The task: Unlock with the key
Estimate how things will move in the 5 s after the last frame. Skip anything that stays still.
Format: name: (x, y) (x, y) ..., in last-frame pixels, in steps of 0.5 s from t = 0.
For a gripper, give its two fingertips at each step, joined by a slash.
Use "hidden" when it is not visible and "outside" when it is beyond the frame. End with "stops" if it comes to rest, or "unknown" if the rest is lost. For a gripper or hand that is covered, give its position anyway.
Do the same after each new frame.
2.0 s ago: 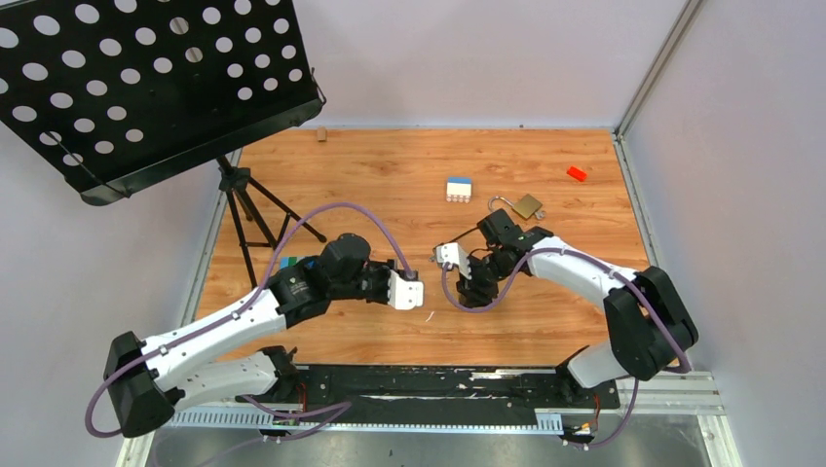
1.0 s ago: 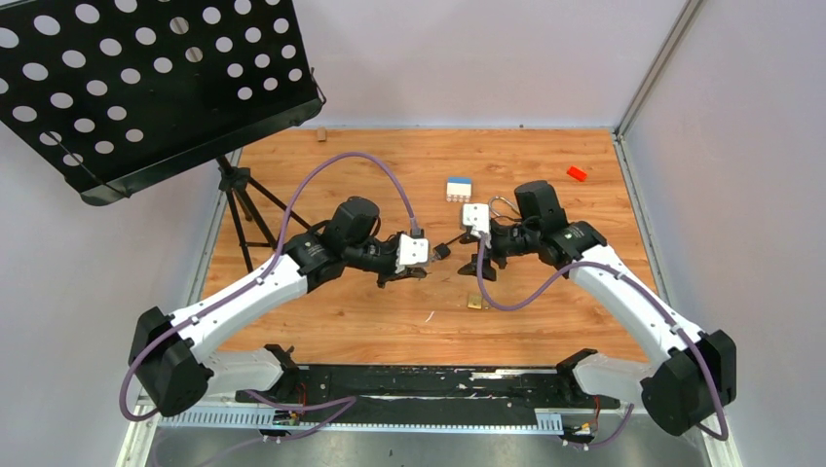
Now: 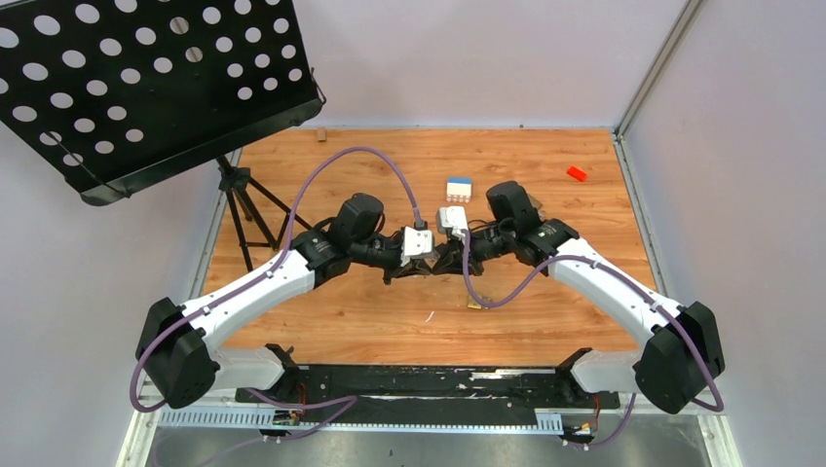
robot's left gripper: (431, 272)/(431, 272) (428, 259)/(428, 280) (427, 254)/(427, 274) (435, 262)/(434, 272) (433, 266)/(432, 277) (434, 266)/(433, 275) (438, 268)/(438, 274) (439, 271)/(439, 271) (440, 261)/(440, 261) (425, 253)/(425, 253) (412, 268)/(412, 268)
robot's right gripper: (432, 272)/(432, 271) (436, 266)/(436, 266) (441, 270)/(441, 269) (441, 270)/(441, 269) (442, 267)/(442, 266) (442, 267)/(441, 266) (441, 267)/(441, 266) (441, 267)/(441, 266) (444, 271)/(443, 261) (454, 279)/(456, 253) (470, 298)/(473, 277)

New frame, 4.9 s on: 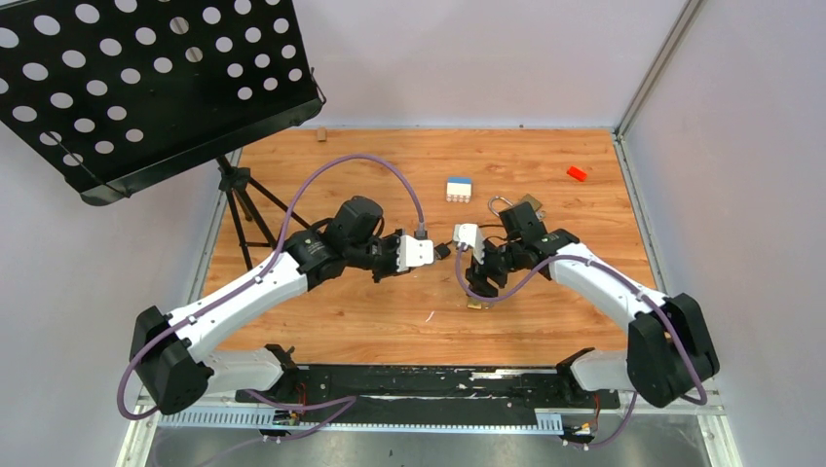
small brass padlock: (479, 302) hidden hidden hidden (452, 294) hidden hidden hidden hidden hidden hidden
robot's left gripper: (415, 266)/(415, 266) (409, 270)/(409, 270) (408, 268)/(408, 268) (409, 277)/(409, 277) (427, 292)/(427, 292) (429, 296)/(429, 296) stops
robot's right gripper: (467, 293)/(470, 272) (473, 311)/(474, 289) (472, 308)/(472, 291) (470, 313)/(469, 302) (447, 301)/(444, 291) (448, 310)/(443, 301) stops

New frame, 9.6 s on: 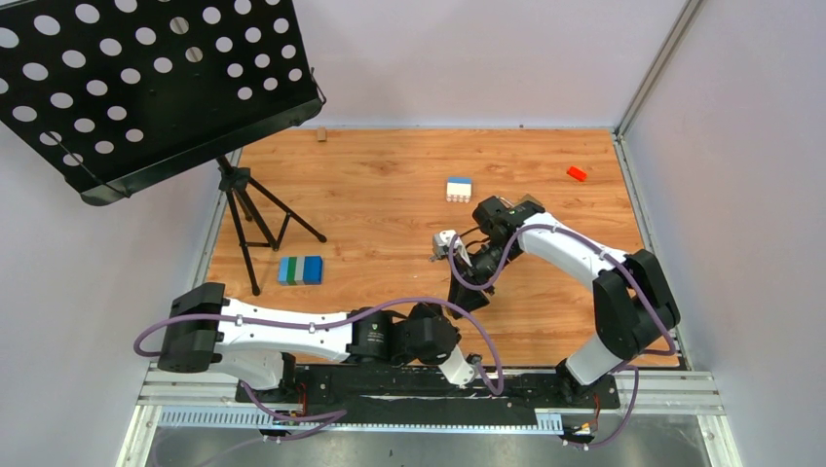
small brass padlock: (453, 310) (452, 301) hidden hidden hidden (453, 284) (458, 266) stops
robot's left gripper: (439, 306)/(439, 306) (439, 306)/(439, 306) (441, 301)/(441, 301) (445, 306)/(445, 306) (446, 292)/(435, 314) (412, 250)/(414, 286) (428, 248)/(432, 259) (448, 255)/(451, 257) stops
robot's right gripper: (452, 315)/(448, 306) (449, 308)/(446, 299) (451, 304)/(447, 293) (450, 309)/(445, 299) (447, 304)/(443, 293) (453, 293)/(452, 281) (455, 272)/(456, 259) stops

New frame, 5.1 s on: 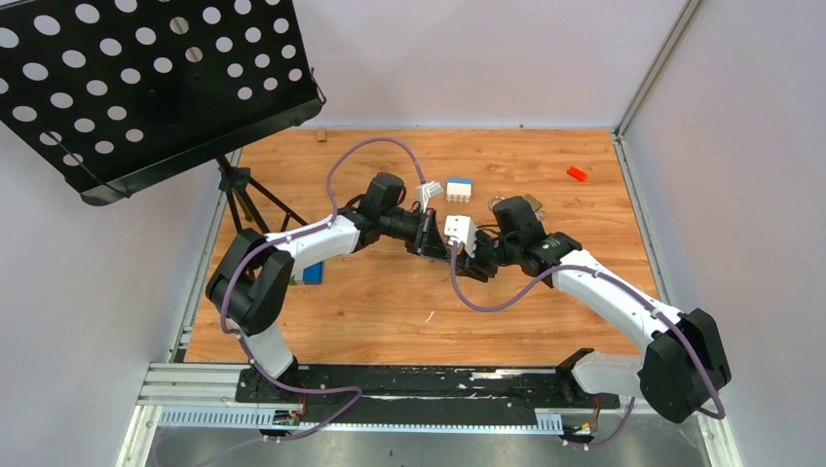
small brass padlock: (454, 262) (452, 264) (453, 274) (454, 285) hidden hidden hidden hidden hidden (454, 263) (452, 258)
robot's left gripper: (452, 259)/(452, 259) (455, 264)/(455, 264) (451, 271)/(451, 271) (445, 283)/(445, 283) (442, 253)/(447, 272) (446, 261)/(456, 265) (455, 268)/(460, 268) (460, 266)/(460, 266) (454, 265)/(454, 265) (452, 261)/(452, 261) (449, 255)/(449, 255)
robot's right gripper: (456, 271)/(458, 259) (458, 275)/(460, 263) (454, 281)/(456, 269) (450, 292)/(449, 281) (452, 278)/(453, 265) (452, 272)/(454, 259) (453, 271)/(456, 258) (455, 273)/(460, 252) (462, 278)/(469, 250) (461, 282)/(465, 264) (458, 291)/(458, 274)

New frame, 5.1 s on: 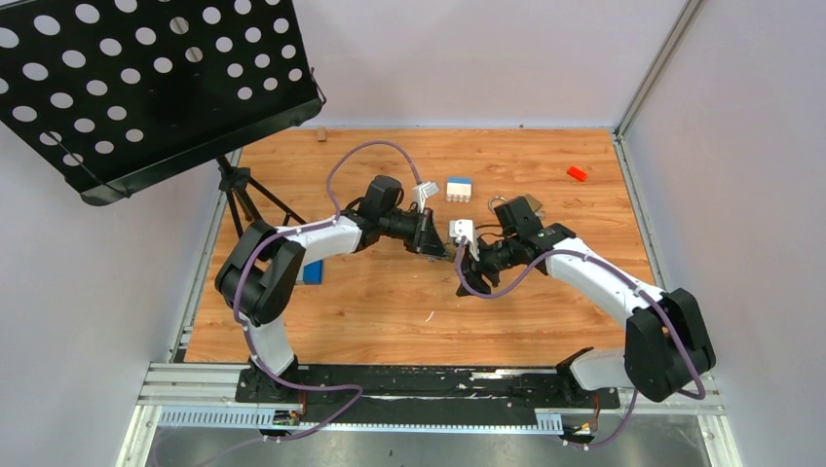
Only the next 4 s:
small brass padlock: (452, 257) (429, 229) (424, 219) stops
robot's left gripper: (449, 255)/(449, 255) (426, 224)/(426, 224) (423, 216)/(425, 216) (415, 216)/(427, 213) (391, 209)/(414, 212) (376, 222)/(399, 244) (331, 208)/(361, 236) (289, 215)/(327, 231) (287, 217)/(326, 231)
robot's right gripper: (457, 293)/(457, 276) (460, 282)/(462, 263) (463, 276)/(466, 255) (463, 276)/(467, 255) (466, 272)/(473, 247) (485, 248)/(507, 217) (504, 249)/(535, 222) (519, 240)/(558, 220) (522, 239)/(563, 220)

